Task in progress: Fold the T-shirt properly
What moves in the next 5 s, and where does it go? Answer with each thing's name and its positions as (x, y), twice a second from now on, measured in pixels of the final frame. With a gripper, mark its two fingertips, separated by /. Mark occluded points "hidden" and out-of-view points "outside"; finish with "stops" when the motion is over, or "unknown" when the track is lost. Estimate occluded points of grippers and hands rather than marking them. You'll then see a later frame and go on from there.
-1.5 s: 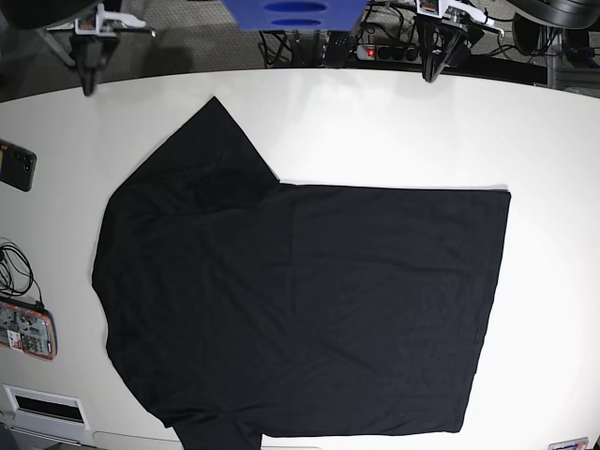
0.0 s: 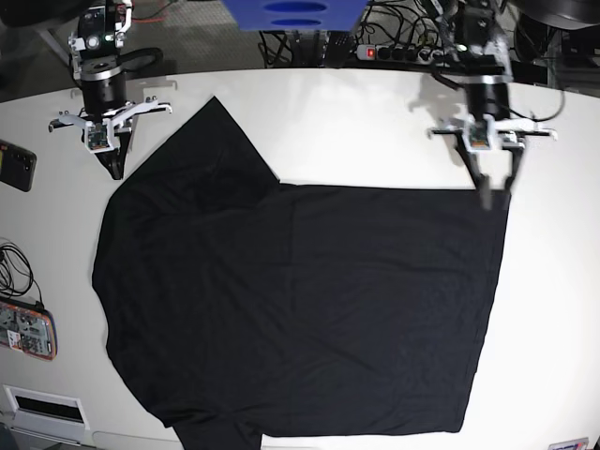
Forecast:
robot's left gripper: (506, 209)/(489, 209) (496, 223)/(469, 215) (506, 227)/(482, 217) (496, 221)/(478, 207) (497, 217)/(479, 202) (497, 217)/(479, 202) (497, 217)/(479, 202) (537, 194)/(519, 174) (498, 203)/(483, 177) (498, 221)/(487, 195) (487, 220)/(481, 203)
robot's right gripper: (110, 170)/(110, 170) (148, 131)/(142, 135) (152, 125)/(132, 138) (179, 102)/(165, 120) (198, 112)/(188, 131) (202, 137)/(192, 156) (198, 146)/(197, 147) (198, 145)/(197, 147) (199, 145)/(198, 146) (200, 125)/(199, 126) (200, 125)/(199, 126)

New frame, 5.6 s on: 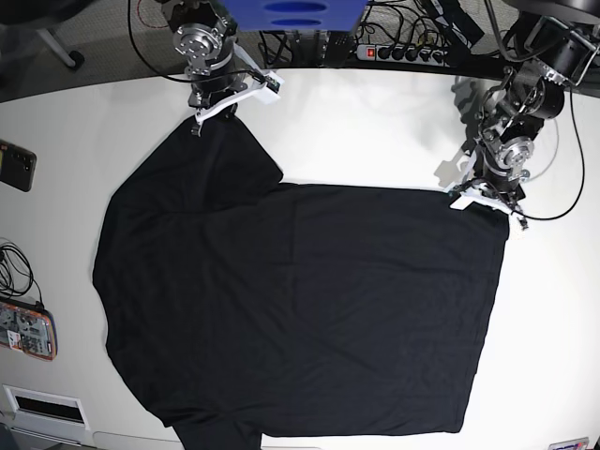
black T-shirt: (287, 294) (288, 296) (291, 307) (288, 327) (287, 330) (286, 332) (286, 335) (288, 339) (291, 346) stops
robot's left gripper: (491, 214)/(491, 214) (488, 216)/(488, 215) (486, 263)/(485, 263) (491, 299)/(491, 299) (480, 332)/(480, 331) (483, 339)/(482, 338) (486, 332)/(486, 331) (488, 333)/(488, 332) (502, 334)/(501, 334) (496, 345)/(496, 345) (487, 343)/(487, 343)
robot's right gripper: (200, 124)/(199, 126) (198, 146)/(197, 147) (201, 216)/(200, 218) (181, 286)/(180, 288) (191, 288)/(190, 289) (186, 317)/(186, 318) (163, 315)/(162, 316) (138, 339)/(136, 340) (121, 341)/(120, 342) (131, 323)/(129, 324) (131, 337)/(130, 338)

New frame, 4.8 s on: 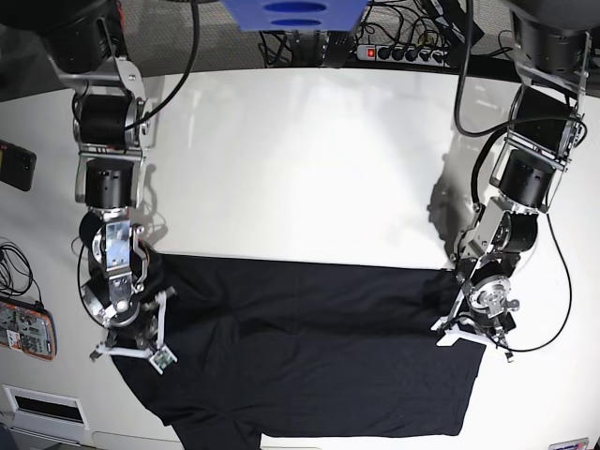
robot's left gripper: (488, 343)/(487, 343) (487, 341)/(487, 341) (487, 341)/(487, 341) (492, 354)/(492, 354) (501, 376)/(487, 333) (503, 370)/(454, 359) (473, 334)/(426, 323) (477, 337)/(430, 326) (463, 329)/(418, 312) (464, 333)/(421, 319) (447, 327)/(439, 325)
robot's right gripper: (128, 340)/(127, 340) (141, 333)/(124, 345) (137, 339)/(98, 359) (136, 344)/(96, 364) (135, 352)/(94, 372) (179, 365)/(133, 365) (185, 321)/(142, 320) (180, 315)/(137, 315) (180, 319)/(137, 319) (178, 331)/(134, 332) (179, 328)/(135, 328)

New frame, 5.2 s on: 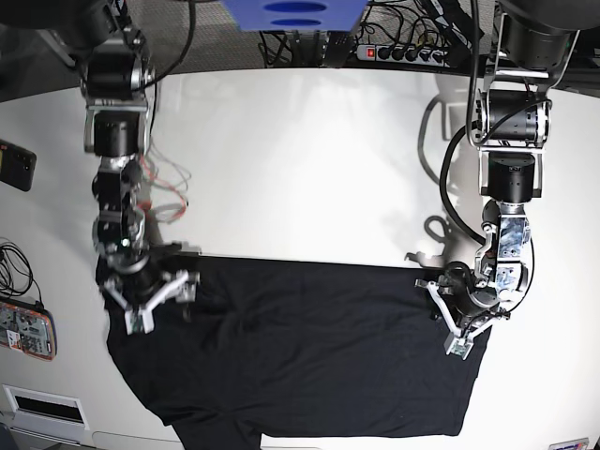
black T-shirt: (291, 346) (291, 346) (291, 345) (291, 343) (291, 336) (294, 322) (295, 304) (295, 280) (295, 257) (295, 235) (295, 215)
robot's left gripper: (450, 328)/(437, 324) (453, 334)/(430, 327) (464, 307)/(442, 302) (467, 293)/(445, 289) (461, 282)/(439, 275) (475, 256)/(452, 250) (474, 227)/(450, 221) (478, 186)/(454, 181) (473, 156)/(448, 150) (477, 135)/(451, 131) (481, 119)/(456, 114)
robot's right gripper: (181, 311)/(137, 312) (182, 297)/(140, 297) (184, 280)/(144, 279) (184, 263)/(143, 263) (184, 253)/(143, 254) (183, 238)/(141, 241) (186, 209)/(143, 214) (179, 179)/(135, 185) (178, 154)/(134, 160) (177, 127)/(132, 134) (176, 101)/(131, 110)

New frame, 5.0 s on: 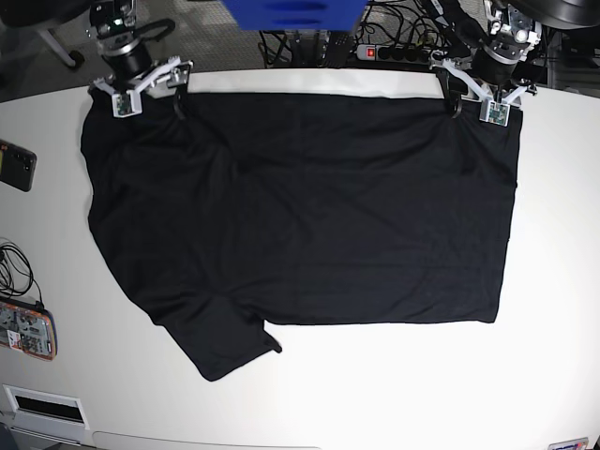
black T-shirt: (295, 215) (300, 201) (302, 202) stops
robot's left gripper: (481, 119)/(456, 114) (502, 109)/(476, 102) (525, 137)/(499, 133) (529, 158)/(501, 154) (552, 214)/(523, 210) (566, 304)/(540, 300) (534, 313)/(512, 308) (517, 300)/(496, 296) (495, 296)/(495, 296) (537, 304)/(515, 305) (520, 299)/(496, 300)
robot's right gripper: (176, 101)/(131, 110) (178, 92)/(133, 101) (180, 100)/(134, 111) (180, 111)/(132, 124) (146, 115)/(97, 126) (168, 196)/(116, 207) (178, 195)/(127, 207) (178, 193)/(126, 206) stops

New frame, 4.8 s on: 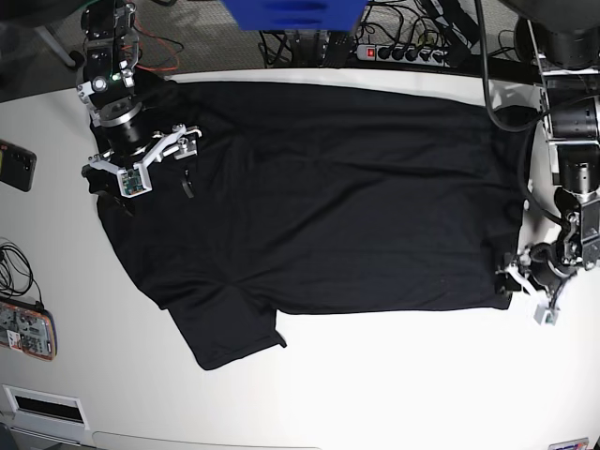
robot's left gripper: (526, 302)/(502, 301) (544, 298)/(521, 298) (501, 296)/(477, 297) (493, 296)/(492, 296) (493, 295)/(491, 295) (493, 289)/(492, 289) (494, 288)/(493, 288) (494, 288)/(492, 288) (493, 288)/(492, 288) (493, 288)/(492, 288) (481, 288)/(479, 288)
robot's right gripper: (177, 189)/(126, 201) (177, 189)/(126, 201) (177, 189)/(126, 201) (175, 189)/(124, 201) (164, 263)/(113, 278) (160, 323)/(115, 329) (183, 302)/(144, 300) (190, 306)/(152, 302) (209, 291)/(172, 296) (197, 302)/(196, 302) (196, 311)/(195, 311)

